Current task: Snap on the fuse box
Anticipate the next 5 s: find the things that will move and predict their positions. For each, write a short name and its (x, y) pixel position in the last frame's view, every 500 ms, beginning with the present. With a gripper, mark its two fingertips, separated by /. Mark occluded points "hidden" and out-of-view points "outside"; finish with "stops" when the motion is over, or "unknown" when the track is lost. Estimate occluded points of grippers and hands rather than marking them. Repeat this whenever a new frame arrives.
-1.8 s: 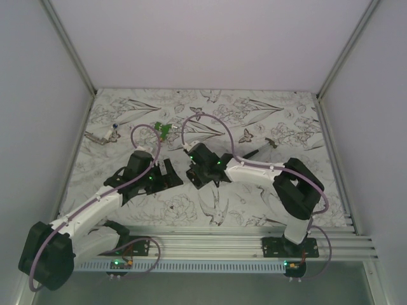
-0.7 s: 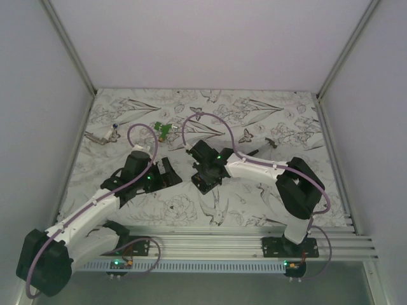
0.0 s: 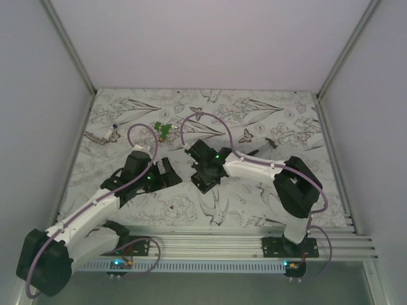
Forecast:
robot's right gripper: (208, 180)/(208, 180) (208, 180)/(208, 180) (208, 179)/(208, 179) (207, 179)/(209, 178) (208, 170)/(215, 165) (254, 166)/(263, 165) (262, 161)/(271, 161) (264, 162)/(272, 162) (266, 162)/(273, 163) (268, 163)/(275, 164) (267, 162)/(271, 164)

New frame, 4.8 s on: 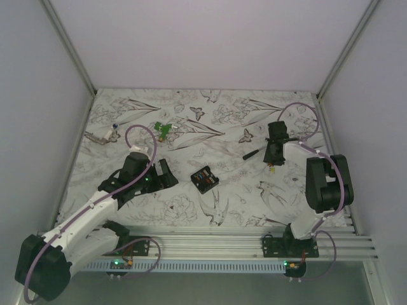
small orange fuse: (270, 165) (259, 168) (245, 181) hidden hidden (242, 185) (242, 185) (242, 184) (242, 183) (229, 175) (207, 174)
robot's left gripper: (158, 186)/(177, 181) (159, 186)/(177, 181) (159, 186)/(177, 181) (159, 186)/(177, 181) (161, 187)/(179, 182) (170, 184)/(189, 181) (168, 183)/(187, 179) (168, 183)/(187, 180) (168, 184)/(187, 181) (179, 183)/(196, 181) (198, 171)/(205, 172)
robot's right gripper: (268, 162)/(273, 164) (255, 165)/(260, 165) (243, 181)/(249, 180) (243, 182)/(250, 180) (244, 181)/(247, 181) (235, 174)/(239, 174) (237, 182)/(245, 181) (238, 183)/(244, 182) (239, 182)/(243, 181) (226, 171)/(229, 171) (205, 169)/(208, 169)

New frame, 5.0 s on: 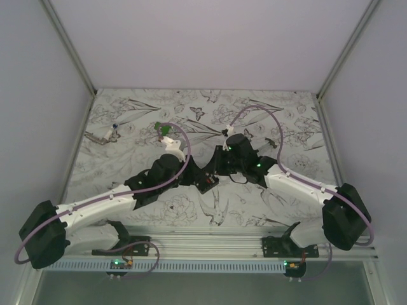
small orange fuse: (207, 174) (205, 173) (202, 172) (201, 172) hidden hidden (199, 173) (202, 180) (203, 182) hidden (207, 178)
robot's left gripper: (198, 171)/(205, 172) (198, 171)/(202, 171) (195, 172)/(200, 172) (197, 172)/(202, 172) (200, 173)/(200, 173) (199, 172)/(199, 172) (200, 178)/(200, 178) (203, 183)/(203, 183) (205, 184)/(205, 185) (203, 182)/(204, 184) (176, 175)/(188, 179)
robot's right gripper: (205, 169)/(208, 169) (202, 168)/(205, 168) (200, 167)/(203, 168) (200, 167)/(202, 168) (198, 169)/(200, 169) (198, 166)/(205, 166) (206, 173)/(210, 165) (206, 180)/(206, 174) (204, 182)/(204, 179) (203, 180)/(203, 180) (205, 175)/(205, 175)

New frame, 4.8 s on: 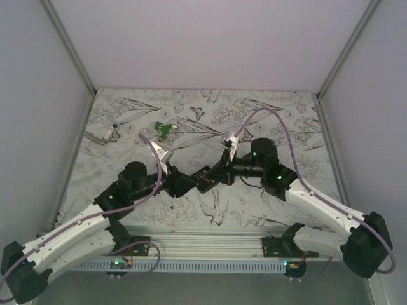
robot's left gripper: (190, 177)/(196, 182) (162, 177)/(180, 177) (156, 181)/(175, 177) stops

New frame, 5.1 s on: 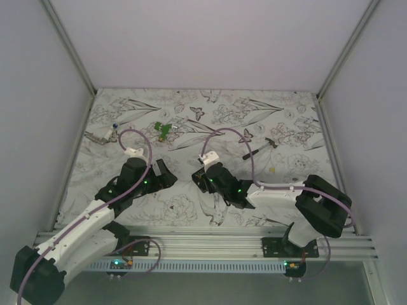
black fuse box: (205, 179) (205, 179) (206, 179) (206, 180) (204, 177) (206, 179) (207, 180) (207, 181) (210, 182) (214, 184) (214, 183)
robot's right gripper: (206, 178)/(206, 178) (206, 180)/(206, 180) (206, 180)/(206, 180) (207, 181)/(207, 181) (205, 179)/(205, 179) (207, 181)/(207, 181) (206, 181)/(206, 181) (209, 182)/(209, 182) (209, 184)/(211, 183) (213, 186)/(218, 183) (216, 184)/(218, 182)

